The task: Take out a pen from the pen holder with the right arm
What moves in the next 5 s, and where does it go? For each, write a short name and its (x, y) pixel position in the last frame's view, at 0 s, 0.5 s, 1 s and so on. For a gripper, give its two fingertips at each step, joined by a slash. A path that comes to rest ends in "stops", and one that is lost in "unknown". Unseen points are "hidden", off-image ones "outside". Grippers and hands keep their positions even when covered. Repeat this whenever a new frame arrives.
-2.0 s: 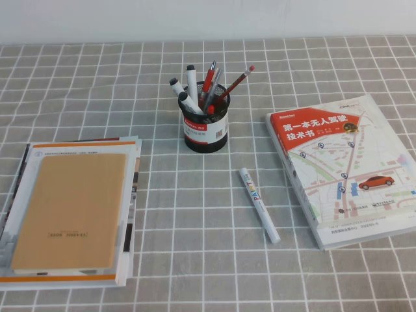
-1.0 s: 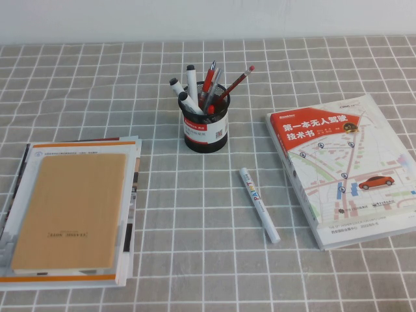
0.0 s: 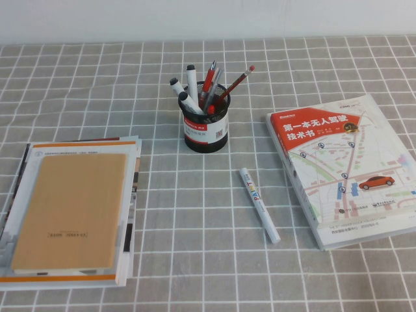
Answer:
black robot gripper: outside outside outside (309, 176)/(312, 147) (269, 105)/(293, 96) (244, 61)/(274, 64) (242, 58)/(270, 65) (236, 60)/(263, 68) (237, 61)/(256, 67) (241, 62)/(251, 65) (237, 51)/(247, 56)

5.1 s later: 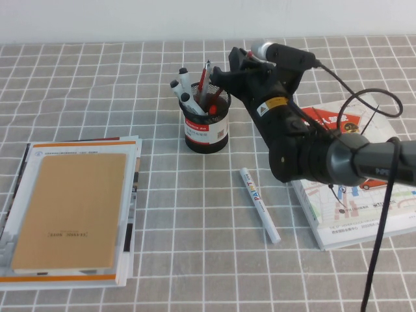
red pencil with eraser: (222, 87) (229, 64) (252, 64) (289, 202) (245, 220) (246, 207) (240, 213) (235, 215) stops
black robot gripper: (235, 49)/(246, 53) (234, 19)/(244, 22) (250, 16)/(260, 18) (270, 144)/(280, 143) (228, 178)/(238, 175) (226, 169)/(237, 167) (220, 174)/(238, 170) (251, 194)/(271, 188) (310, 224)/(325, 218) (364, 247)/(373, 236) (399, 239)/(399, 209)

